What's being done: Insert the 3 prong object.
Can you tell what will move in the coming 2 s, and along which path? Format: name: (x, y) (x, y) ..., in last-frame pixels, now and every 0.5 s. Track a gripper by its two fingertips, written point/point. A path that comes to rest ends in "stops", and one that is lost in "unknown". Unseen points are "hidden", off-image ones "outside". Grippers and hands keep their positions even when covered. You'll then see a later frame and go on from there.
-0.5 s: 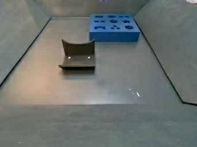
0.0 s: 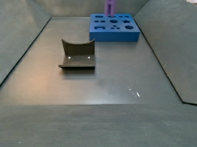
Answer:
purple three-prong peg: (110, 7) (113, 9) (116, 11) (118, 13) (118, 15)
robot gripper: outside outside outside (112, 3)/(127, 3) (111, 10)/(126, 10)

